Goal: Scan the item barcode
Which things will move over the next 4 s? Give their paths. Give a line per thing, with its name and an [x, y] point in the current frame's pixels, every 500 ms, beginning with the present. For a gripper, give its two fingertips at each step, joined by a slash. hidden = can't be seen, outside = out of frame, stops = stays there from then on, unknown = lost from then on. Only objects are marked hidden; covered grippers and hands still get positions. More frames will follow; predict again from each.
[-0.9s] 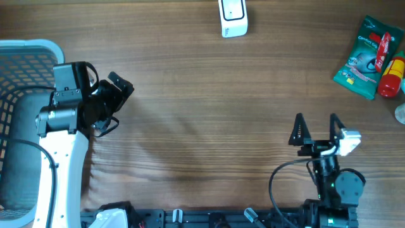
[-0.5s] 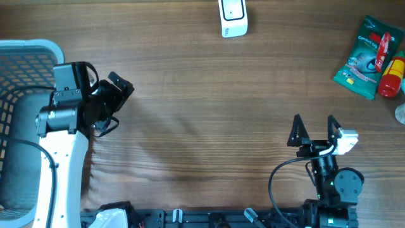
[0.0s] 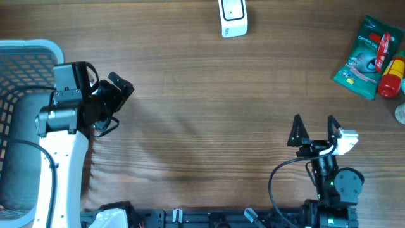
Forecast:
robot's left gripper: [112, 111]/[131, 85] [111, 63]/[145, 59] [110, 104]/[145, 112] [114, 114]/[146, 117] [113, 122]/[143, 119] [112, 122]/[142, 119] [106, 123]/[136, 118] stops

